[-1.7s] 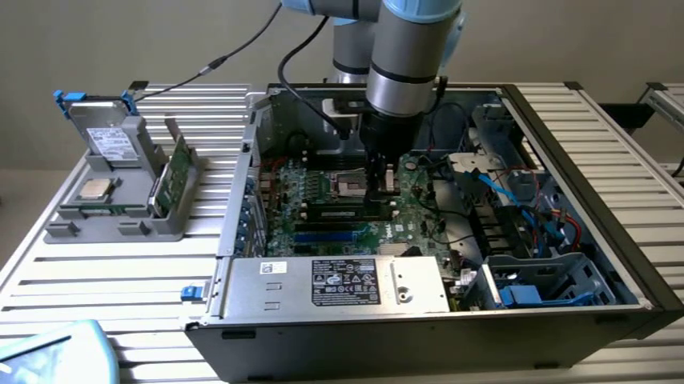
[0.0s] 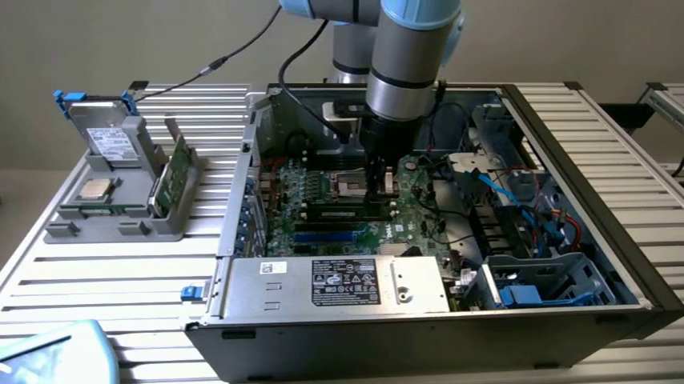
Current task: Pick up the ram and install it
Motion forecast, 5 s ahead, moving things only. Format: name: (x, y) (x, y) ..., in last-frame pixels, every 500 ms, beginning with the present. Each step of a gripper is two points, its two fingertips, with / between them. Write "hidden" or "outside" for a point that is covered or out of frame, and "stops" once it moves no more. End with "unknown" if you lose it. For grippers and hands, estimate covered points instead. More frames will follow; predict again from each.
gripper: (370, 206)/(370, 206) (366, 203)/(366, 203) (354, 202)/(354, 203) (349, 202)/(349, 202) (348, 204)/(348, 205) (347, 206)/(347, 206) (347, 203)/(347, 203) (347, 198)/(348, 198) (351, 198)/(351, 198) stops

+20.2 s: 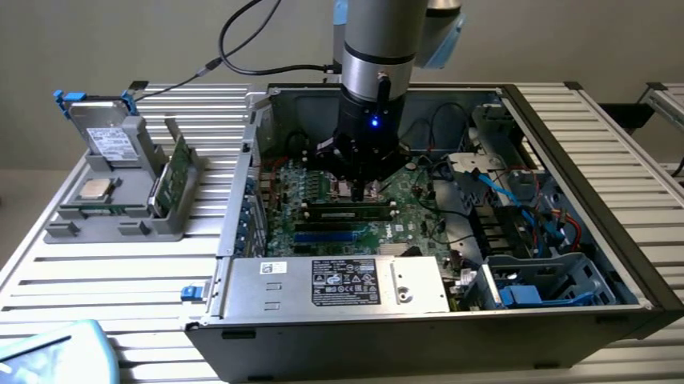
green RAM stick: (347, 212) (347, 212) (347, 212) (347, 212) (347, 212) (347, 212) (347, 212) (347, 212) (347, 212) (97, 227) (97, 227)
gripper: (357, 195)/(356, 195) (357, 194)/(356, 194) (358, 186)/(357, 186) (358, 185)/(357, 185) (352, 181)/(352, 181) (340, 167)/(340, 167) (322, 143)/(321, 143) (309, 122)/(309, 122) (304, 111)/(303, 111) stops

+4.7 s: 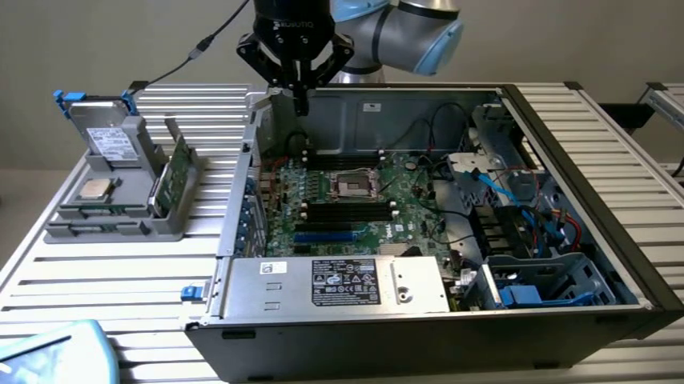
gripper: (304, 110)/(303, 110) (304, 110)/(303, 110) (301, 110)/(301, 110) (285, 110)/(284, 110) (267, 111)/(266, 111) (249, 111)/(248, 111) (231, 111)/(230, 111) (213, 112)/(212, 112) (195, 112)/(194, 112) (176, 112)/(176, 112) (158, 112)/(157, 112)

